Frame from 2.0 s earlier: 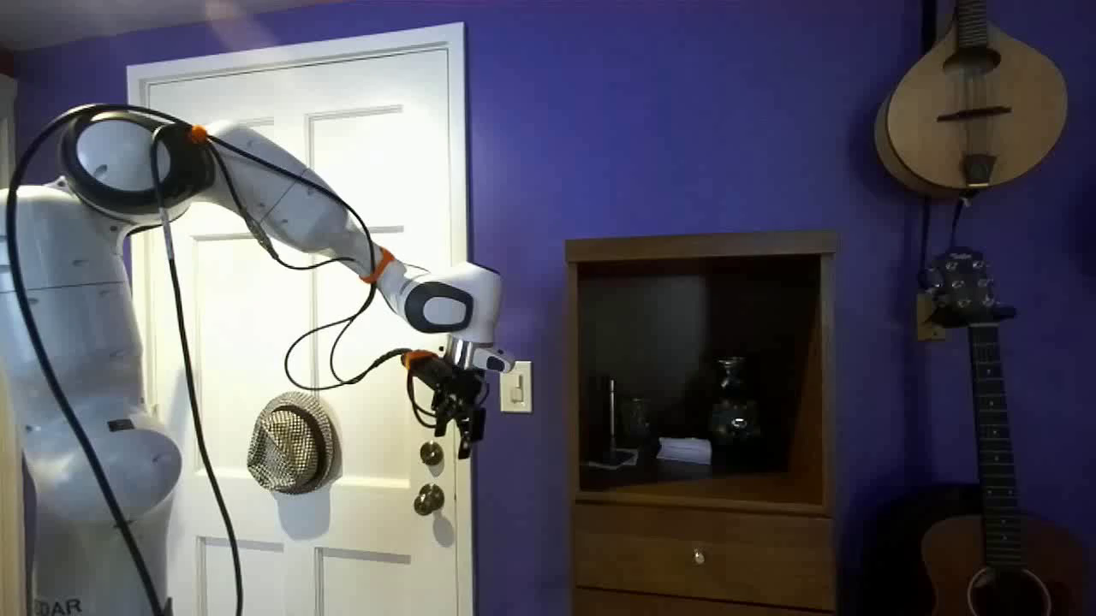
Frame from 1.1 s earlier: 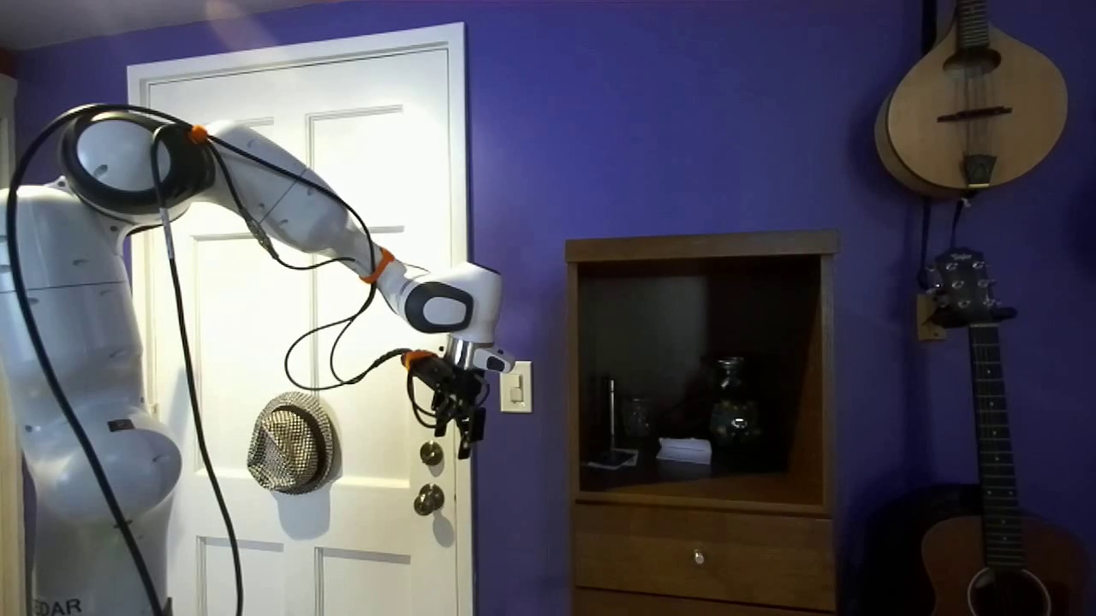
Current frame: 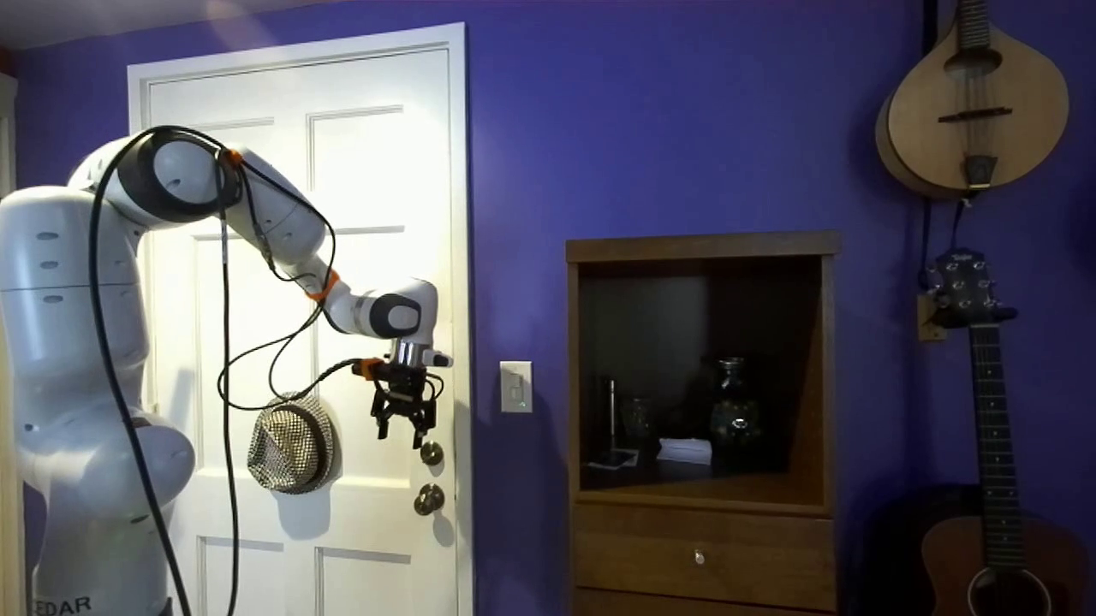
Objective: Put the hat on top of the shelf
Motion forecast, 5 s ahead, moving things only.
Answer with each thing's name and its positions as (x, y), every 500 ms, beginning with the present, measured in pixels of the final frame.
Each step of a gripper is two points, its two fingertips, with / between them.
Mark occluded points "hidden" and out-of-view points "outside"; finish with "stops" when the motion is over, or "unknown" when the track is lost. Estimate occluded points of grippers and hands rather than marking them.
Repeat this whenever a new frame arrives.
gripper: (417, 448)/(385, 439) (418, 448)/(385, 440) (409, 450)/(376, 441) (359, 450)/(327, 434) (328, 453)/(293, 439) (298, 444)/(262, 435) (300, 442)/(263, 435) (300, 441)/(262, 434) (294, 431)/(257, 424) (283, 431)/(247, 423) (283, 429)/(246, 424)

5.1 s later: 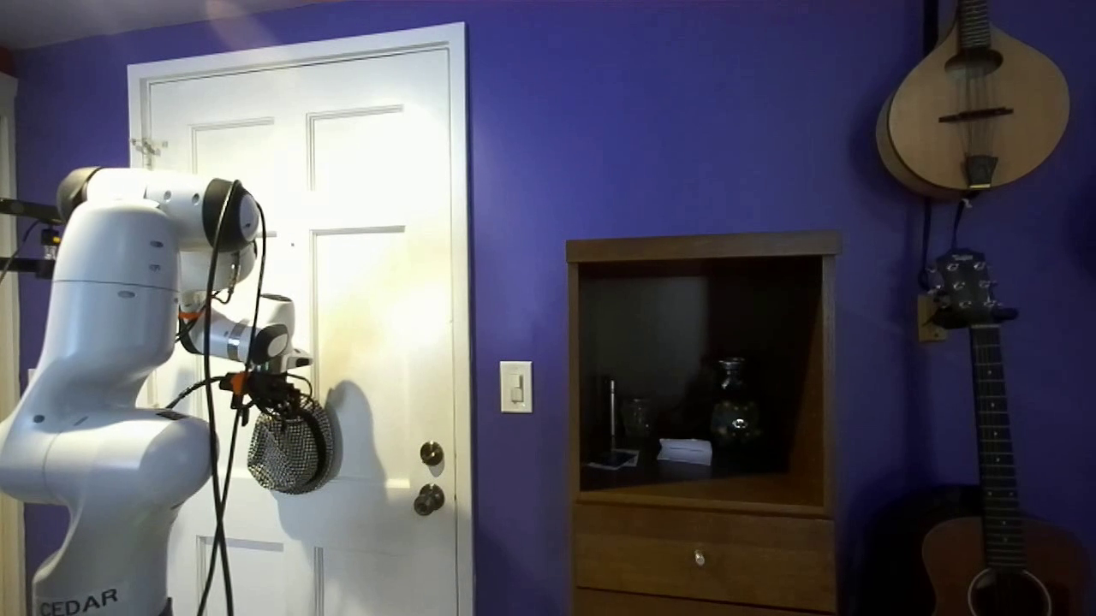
checkered fedora hat: (291, 443) (289, 443) (289, 439) (294, 430) (292, 432) (304, 422) (320, 404) (324, 404) (375, 378) (403, 355) (431, 331)
gripper: (282, 429)/(246, 424) (278, 431)/(260, 429) (275, 421)/(272, 421) (279, 411)/(277, 412) (283, 404)/(280, 405) (298, 391)/(296, 392) (308, 374)/(305, 375) (308, 374)/(305, 375) (359, 351)/(357, 352) (403, 303)/(401, 303) (412, 292)/(411, 293)

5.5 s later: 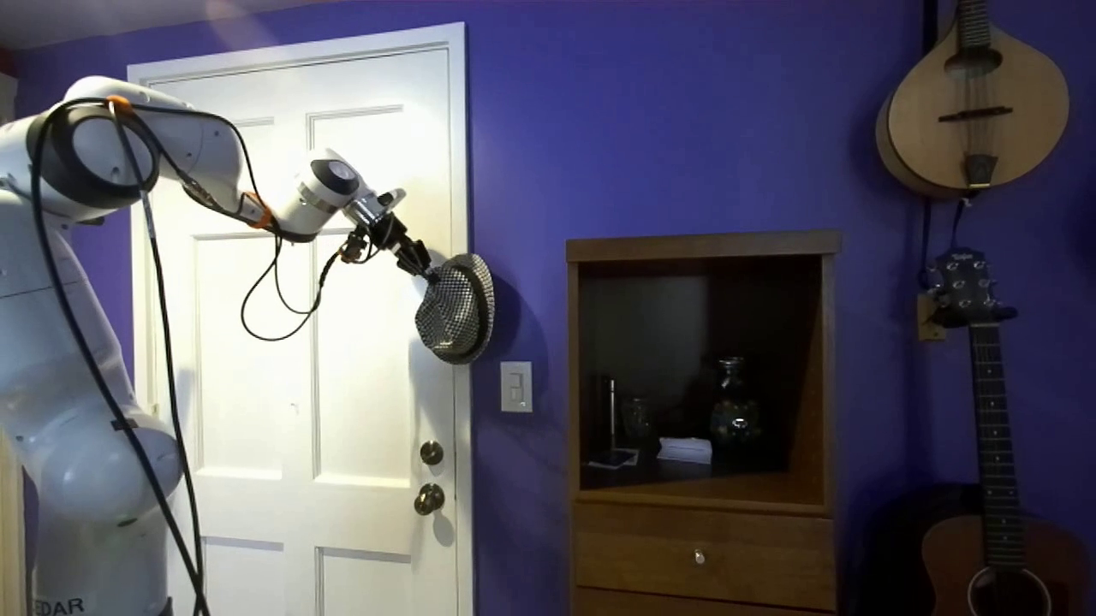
checkered fedora hat: (457, 310) (507, 276) (525, 260) (538, 257) (554, 251) (568, 239) (579, 232) (584, 229) (593, 226) (616, 217) (654, 196)
gripper: (438, 281)/(437, 282) (483, 252)/(483, 252) (504, 231)/(505, 232) (513, 236)/(514, 236) (536, 230)/(537, 229) (560, 202)/(561, 201) (578, 202)/(579, 200) (582, 201)/(583, 199) (595, 203)/(596, 201) (610, 202)/(611, 199) (634, 170)/(635, 167)

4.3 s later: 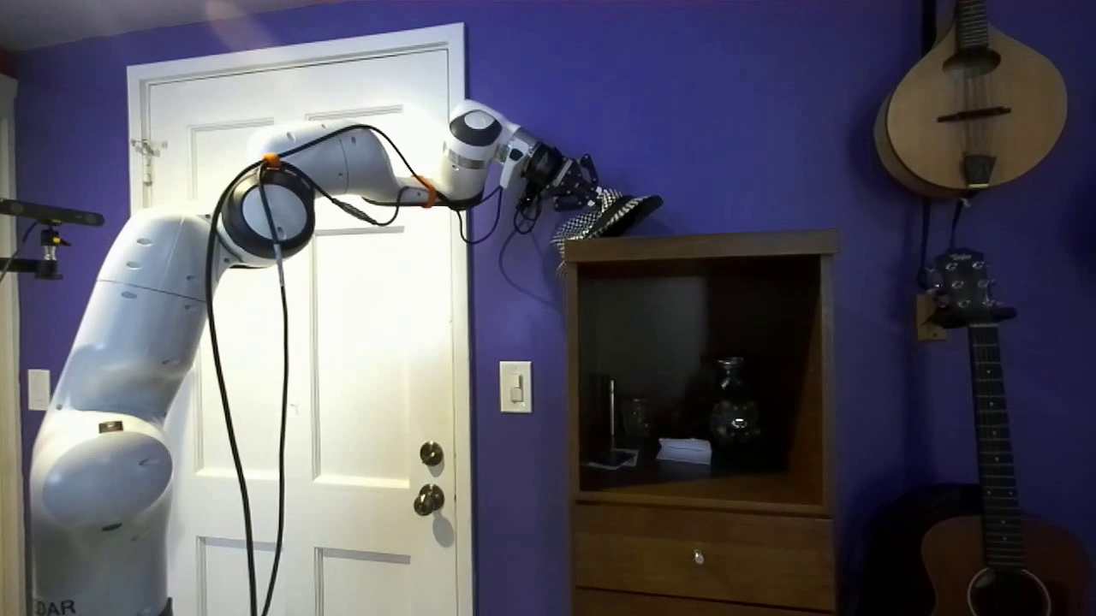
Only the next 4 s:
checkered fedora hat: (603, 224) (641, 203) (668, 200) (673, 215) stops
gripper: (607, 205)/(608, 202) (623, 186)/(625, 183) (641, 174)/(643, 171) (623, 199)/(633, 176) (586, 208)/(612, 170) (550, 216)/(584, 191) (519, 211)/(554, 197) (518, 203)/(543, 197) (522, 186)/(535, 184)

